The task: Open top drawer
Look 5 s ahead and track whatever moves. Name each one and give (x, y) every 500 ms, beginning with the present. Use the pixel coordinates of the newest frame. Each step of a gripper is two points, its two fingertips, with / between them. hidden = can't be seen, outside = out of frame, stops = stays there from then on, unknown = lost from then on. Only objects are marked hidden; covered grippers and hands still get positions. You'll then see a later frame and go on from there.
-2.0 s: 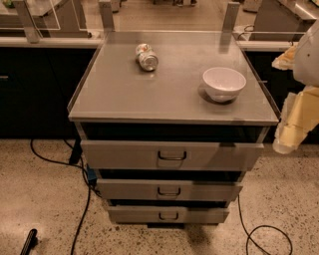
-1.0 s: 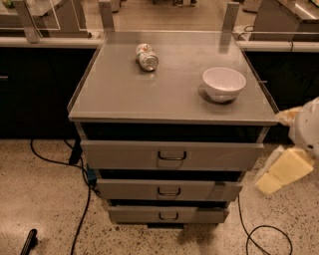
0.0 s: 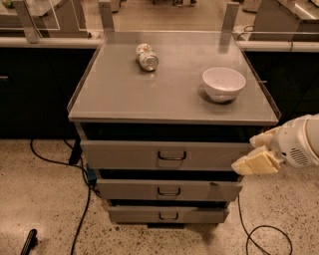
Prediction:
robot gripper with yellow fingers: (234, 167)/(251, 140) (240, 157)/(244, 149) (232, 172)/(234, 167) (221, 185)/(224, 181) (217, 177)/(221, 173) (214, 169)/(217, 165) (211, 146)/(215, 142) (211, 144)/(215, 140) (212, 139)/(217, 136) (214, 135)/(218, 132) (215, 130)/(219, 127)

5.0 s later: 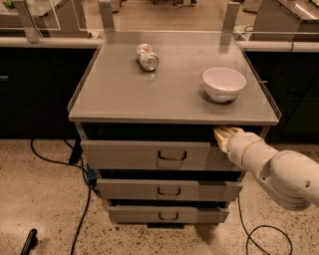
gray drawer with metal handle: (172, 154) (172, 154) (172, 155) (172, 157) (172, 158) (173, 161) stops
robot gripper with yellow fingers: (215, 130)/(219, 127) (212, 134)/(217, 131) (211, 135)/(215, 132) (208, 137)/(213, 134) (203, 142)/(208, 138) (207, 145)/(212, 141) (209, 146)/(213, 142) (208, 141)/(212, 137) (204, 132)/(209, 128) (205, 139)/(210, 135) (207, 144)/(211, 140)

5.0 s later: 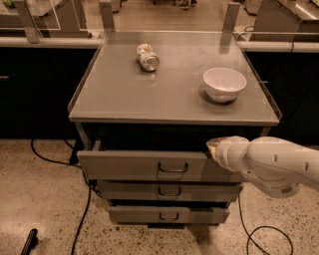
gray drawer with metal handle: (172, 163) (172, 165) (172, 173) (172, 175) (172, 177) (172, 181) (172, 184) stops
robot gripper with yellow fingers: (207, 144)/(211, 140) (207, 148)/(211, 144) (218, 157)/(222, 153) (217, 159)/(221, 154) (217, 162)/(222, 158) (221, 168)/(226, 164) (225, 174)/(229, 170) (221, 165)/(225, 161) (219, 159)/(223, 155) (217, 161)/(225, 154) (210, 166)/(232, 151)

